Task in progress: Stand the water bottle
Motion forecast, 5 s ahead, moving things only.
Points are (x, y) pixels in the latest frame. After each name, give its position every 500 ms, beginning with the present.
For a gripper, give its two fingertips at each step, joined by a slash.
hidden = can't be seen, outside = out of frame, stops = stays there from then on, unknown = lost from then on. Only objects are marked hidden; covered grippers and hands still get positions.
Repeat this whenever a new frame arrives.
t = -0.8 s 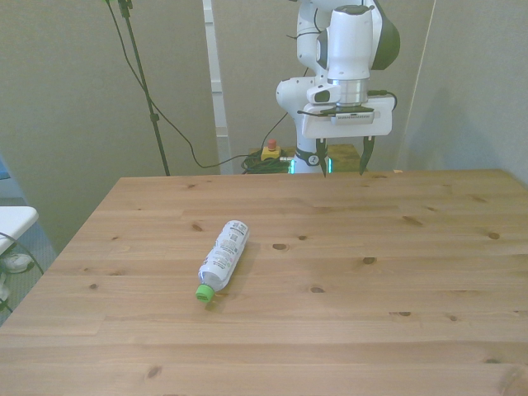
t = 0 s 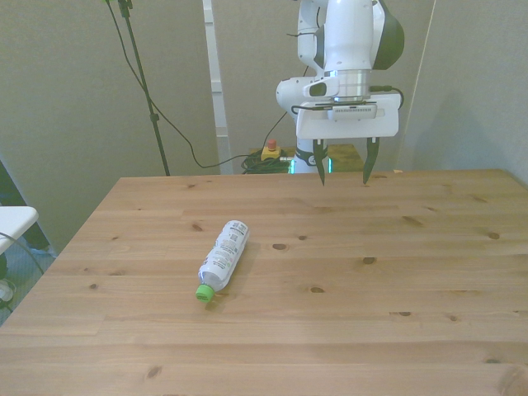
white water bottle with green cap: (223, 259) (223, 259) (223, 259) (223, 259) (223, 259) (223, 259) (223, 259) (227, 260) (234, 260) (257, 253) (306, 232)
robot gripper: (323, 186)/(365, 185) (286, 201)/(332, 203) (234, 228)/(280, 235) (196, 252)/(242, 264) (182, 273)/(225, 287) (183, 283)/(222, 297) (187, 291)/(222, 303) (194, 295)/(224, 305) (202, 297)/(225, 303) (231, 279)/(252, 284) (291, 232)/(315, 236)

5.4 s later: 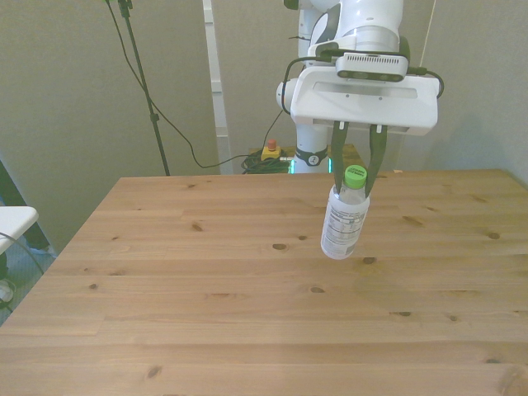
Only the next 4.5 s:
white water bottle with green cap: (345, 216) (348, 225) (346, 255) (340, 295) (331, 309) (329, 309) stops
robot gripper: (338, 194)/(366, 198) (341, 198)/(371, 201) (336, 226)/(368, 229) (326, 266)/(359, 270) (317, 281)/(349, 286) (314, 276)/(353, 280) (312, 270)/(357, 274) (312, 237)/(359, 241) (314, 198)/(359, 200) (315, 166)/(360, 167)

